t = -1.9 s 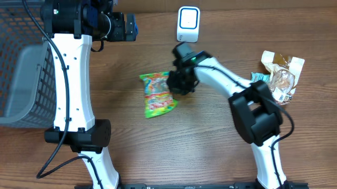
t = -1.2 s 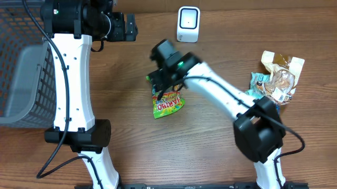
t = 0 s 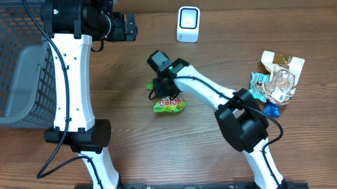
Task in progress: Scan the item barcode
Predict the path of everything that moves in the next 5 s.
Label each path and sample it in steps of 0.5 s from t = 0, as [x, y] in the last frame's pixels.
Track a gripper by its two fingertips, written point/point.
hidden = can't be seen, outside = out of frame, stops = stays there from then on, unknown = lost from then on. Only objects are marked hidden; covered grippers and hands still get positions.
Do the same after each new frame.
green Haribo candy bag: [167, 95] [202, 57] [208, 52] [207, 60] [204, 74] [201, 86] [199, 88] [199, 87] [199, 86] [190, 88] [183, 94]
robot's right gripper: [165, 93]/[165, 93] [197, 52]/[197, 52] [201, 46]/[201, 46] [196, 76]/[196, 76] [187, 72]/[188, 72] [187, 74]/[204, 68] [217, 70]/[234, 75] [201, 92]/[209, 95] [216, 80]/[216, 80] [192, 97]/[192, 97] [166, 115]/[170, 110]

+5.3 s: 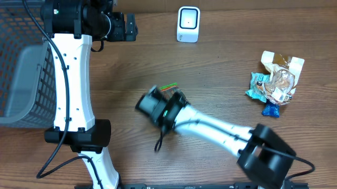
green Haribo candy bag: [173, 100] [173, 104] [171, 105] [160, 103] [181, 67] [203, 37] [209, 23] [212, 13] [211, 12] [211, 12] [212, 9]
robot's right gripper: [165, 115]/[181, 100] [175, 90]/[192, 88] [169, 96]/[185, 100] [162, 105]/[162, 106] [197, 57]/[197, 57] [214, 39]/[214, 39] [212, 15]/[212, 15] [208, 18]/[208, 18] [209, 14]/[209, 14] stops

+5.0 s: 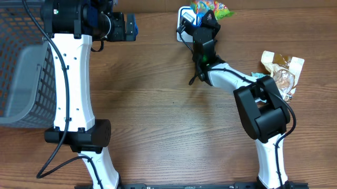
green Haribo candy bag: [212, 9] [203, 21] [216, 20] [229, 19] [237, 19] [210, 37] [187, 35] [176, 36] [168, 39] [278, 18] [291, 54]
robot's right gripper: [211, 13]/[211, 13] [206, 25]/[206, 24] [207, 31]/[207, 31] [235, 18]/[235, 18] [245, 17]/[245, 17] [209, 41]/[209, 41] [194, 34]/[194, 34] [217, 40]/[217, 40] [177, 43]/[177, 43] [277, 22]/[277, 22] [288, 55]/[289, 55]

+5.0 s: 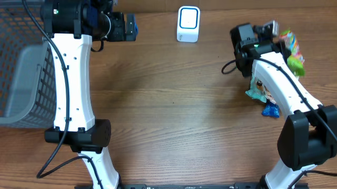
green Haribo candy bag: [291, 54] [299, 82] [304, 99] stops
teal snack packet: [258, 88] [248, 84] [243, 82] stops
brown and cream snack pouch: [277, 78] [272, 80] [268, 80] stops
robot's left gripper: [105, 33]/[135, 31] [105, 33]/[135, 31] [105, 33]/[135, 31] [105, 33]/[135, 31] [105, 33]/[135, 31] [105, 33]/[135, 31] [105, 33]/[135, 31] [105, 33]/[135, 31] [105, 33]/[135, 31] [84, 32]/[120, 32] [61, 64]/[100, 61]
robot's right gripper: [288, 55]/[289, 55] [276, 72]/[304, 68] [257, 35]/[294, 40] [283, 57]/[327, 61] [293, 55]/[334, 60] [262, 94]/[293, 93] [253, 106]/[281, 104] stops

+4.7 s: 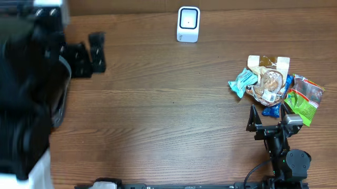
robot's left gripper: [55, 38]/[99, 37] [61, 83]/[100, 78] [80, 110]/[113, 106] [89, 110]/[119, 108] [90, 107]/[121, 105] [97, 111]/[125, 110] stops

